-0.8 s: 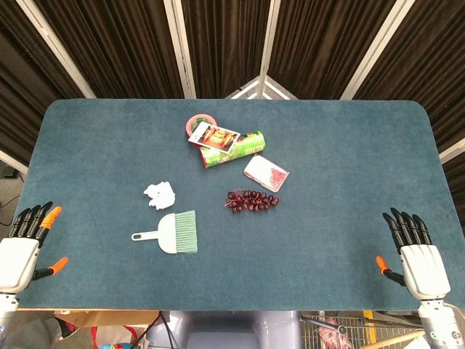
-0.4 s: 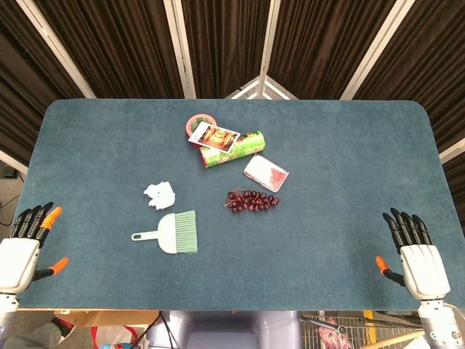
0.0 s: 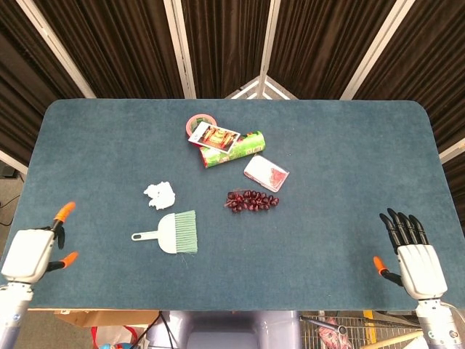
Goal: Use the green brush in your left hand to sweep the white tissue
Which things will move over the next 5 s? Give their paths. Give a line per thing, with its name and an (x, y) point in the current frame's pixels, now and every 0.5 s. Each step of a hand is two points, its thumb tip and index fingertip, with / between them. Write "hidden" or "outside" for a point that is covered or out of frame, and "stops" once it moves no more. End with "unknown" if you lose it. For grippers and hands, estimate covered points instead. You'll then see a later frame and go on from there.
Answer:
green hand brush: (171, 233) (171, 233) (171, 233) (171, 233) (174, 227) (181, 213) (175, 200) (117, 188) (107, 181) (134, 189) (89, 199)
large crumpled white tissue: (163, 195) (163, 195) (163, 195) (163, 195) (163, 195) (163, 195) (163, 195) (130, 195) (109, 195) (107, 195) (85, 193)
medium crumpled white tissue: (153, 191) (153, 191) (153, 191) (153, 191) (153, 191) (153, 191) (153, 191) (130, 182) (115, 176) stops
small crumpled white tissue: (156, 204) (156, 204) (156, 204) (156, 204) (156, 204) (156, 204) (156, 204) (132, 195) (117, 190) stops
left robot hand: (76, 254)/(73, 204) (117, 250)/(118, 223) (141, 245)/(143, 229) (147, 242)/(148, 230) (149, 232)/(150, 222) (155, 214)/(157, 203) (153, 200)/(154, 189) (93, 192)/(93, 180) (81, 185)/(81, 174) (109, 192)/(109, 181) (62, 205)/(62, 194)

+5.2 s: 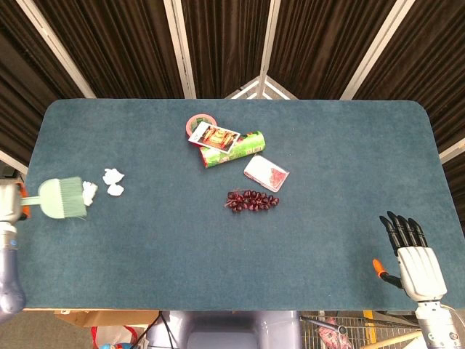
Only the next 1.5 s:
green hand brush: (55, 198) (55, 181) (150, 239) (161, 248)
large crumpled white tissue: (85, 193) (71, 201) stops
left robot hand: (26, 207)/(25, 196) (25, 193)/(23, 181) (123, 241)/(126, 230) (113, 252)/(113, 202)

